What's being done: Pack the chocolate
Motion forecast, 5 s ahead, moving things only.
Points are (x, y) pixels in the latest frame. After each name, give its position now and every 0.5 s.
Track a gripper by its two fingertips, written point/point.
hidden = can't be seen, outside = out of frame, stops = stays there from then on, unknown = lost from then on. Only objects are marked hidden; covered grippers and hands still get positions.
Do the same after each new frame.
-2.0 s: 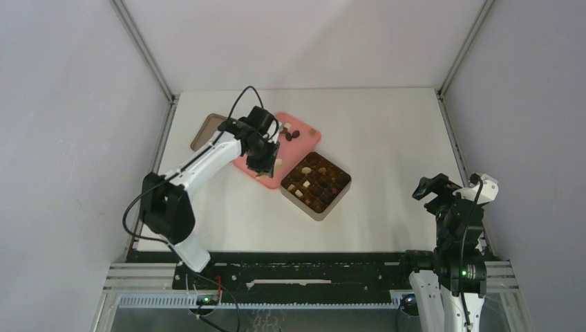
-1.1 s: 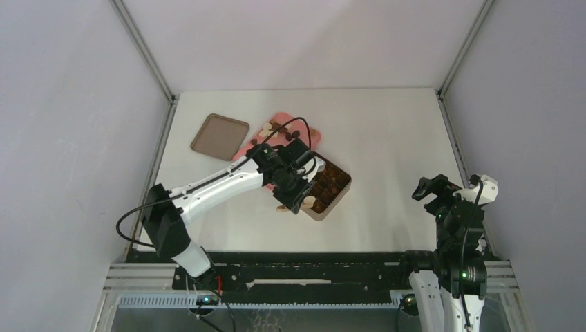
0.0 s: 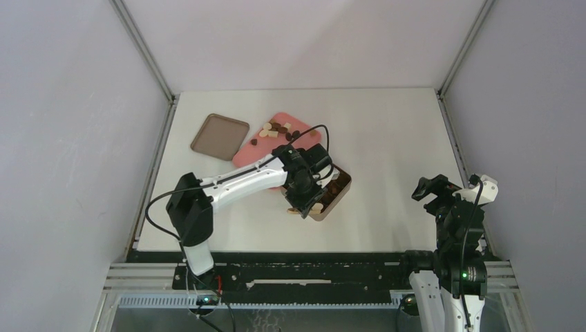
wooden tongs: (303, 210) (304, 210) (302, 208) (287, 203) (258, 198) (234, 195) stops
robot's left gripper: (300, 211)/(305, 216) (300, 211)/(306, 216) (299, 210)/(306, 216) (283, 193)/(290, 198) (233, 190)/(243, 190) (229, 196)/(240, 193) (216, 194)/(239, 183) (198, 177)/(216, 159) (207, 160)/(219, 146) (214, 159)/(220, 152) (213, 160)/(213, 160)

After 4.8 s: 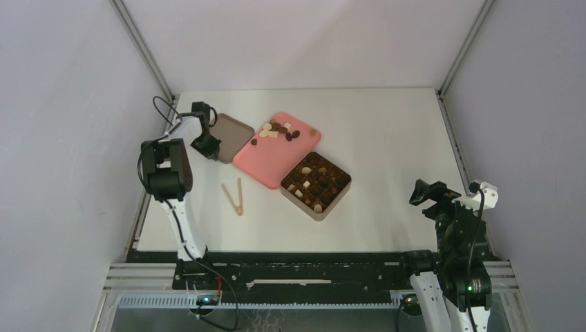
brown square lid: (224, 138) (208, 146) (220, 141) (237, 136) (260, 133) (289, 132) (309, 138) (307, 146) (309, 160) (314, 165) (307, 161)
robot's left gripper: (215, 159)/(215, 159) (198, 166)/(198, 166) (201, 161)/(201, 161) (215, 160)/(215, 160) (242, 155)/(242, 155) (267, 157)/(267, 157) (283, 160)/(283, 160) (276, 164)/(282, 159) (253, 170)/(265, 158) (240, 174)/(251, 159) (241, 165)/(252, 150)
robot's right gripper: (420, 180)/(446, 192) (419, 180)/(446, 191) (410, 177)/(436, 186) (382, 170)/(405, 174) (348, 160)/(368, 163) (320, 138)/(341, 141) (318, 134)/(331, 136) (320, 145)/(322, 145) (318, 161)/(321, 159) (321, 174)/(323, 171) (315, 171)/(316, 169)

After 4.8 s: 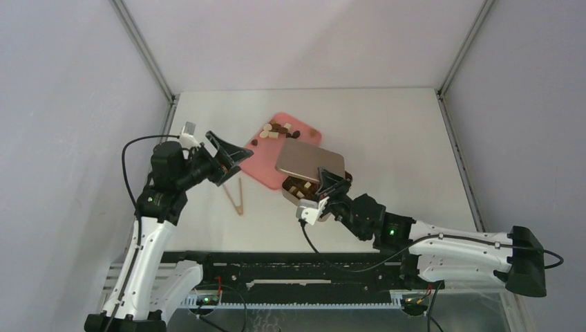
brown square lid: (310, 161) (302, 159) (296, 158) (293, 155) (289, 153) (288, 155) (300, 163) (315, 170) (319, 177) (322, 176) (322, 183)
robot's left gripper: (240, 166)/(251, 151) (247, 165)/(256, 151) (259, 163)/(265, 153) (268, 156)/(269, 155) (265, 148)/(265, 148) (265, 148)/(266, 148) (283, 157)/(284, 157) (299, 159)/(300, 159) (305, 164)/(305, 164) (309, 161)/(309, 161) (307, 169)/(307, 168)
robot's right gripper: (318, 171)/(319, 169) (308, 170)/(308, 168) (302, 172)/(302, 170) (299, 174)/(299, 172) (303, 185)/(304, 171) (309, 195)/(322, 172) (332, 172)/(358, 166) (342, 175)/(363, 184) (341, 177)/(358, 190) (342, 175)/(357, 188) (338, 179)/(353, 193)

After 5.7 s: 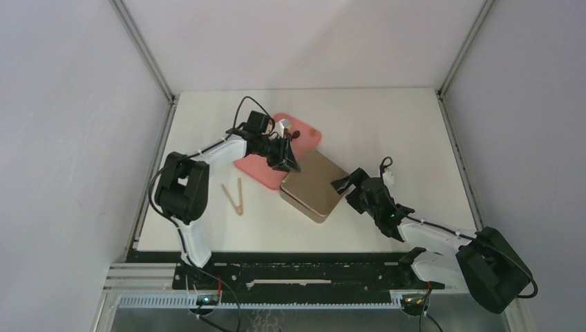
robot's left gripper: (295, 171)/(299, 170) (284, 170)/(295, 168) (281, 170)/(294, 168) (288, 171)/(297, 169) (290, 175)/(295, 174) (285, 180)/(293, 177) (279, 182)/(290, 177) (282, 186)/(290, 182) (282, 188)/(291, 185) (285, 195)/(291, 191) (286, 196)/(290, 194)

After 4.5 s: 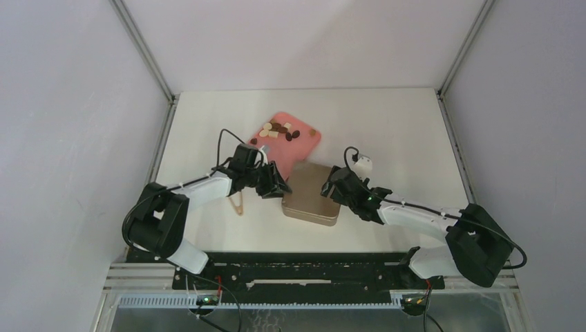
brown square lid: (313, 190) (314, 191) (316, 189) (316, 188) (315, 187) (315, 187) (315, 187) (316, 183) (325, 180) stops
square chocolate tin: (313, 194) (314, 194) (316, 193) (316, 192) (315, 191) (315, 191) (315, 191) (316, 187) (325, 185) stops
robot's left gripper: (285, 195)/(291, 192) (286, 196)/(290, 194) (288, 196)/(291, 194) (288, 196)/(292, 194) (287, 194)/(291, 192) (281, 186)/(290, 181) (284, 170)/(293, 165) (289, 166)/(292, 164) (294, 175)/(297, 173) (271, 165)/(282, 158) (216, 162)/(238, 153)
robot's right gripper: (323, 187)/(343, 194) (324, 187)/(343, 194) (329, 188)/(346, 196) (335, 203)/(344, 208) (338, 200)/(345, 205) (342, 175)/(351, 183) (338, 168)/(346, 176) (337, 166)/(342, 171) (339, 157)/(345, 161) (353, 146)/(367, 153) (380, 151)/(402, 159)

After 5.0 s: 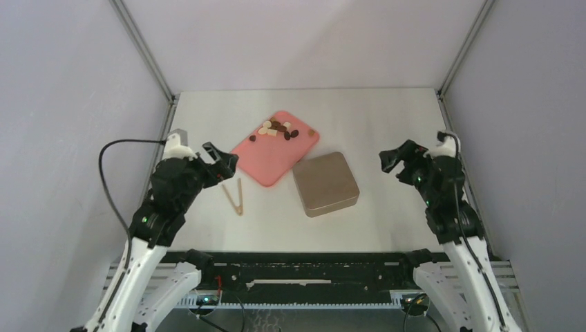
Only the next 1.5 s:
robot's left gripper: (213, 163)/(235, 155) (175, 190)/(201, 181) (170, 199)/(196, 188) unknown
robot's right gripper: (383, 152)/(406, 161) (418, 177)/(444, 188) (421, 183)/(447, 195) unknown

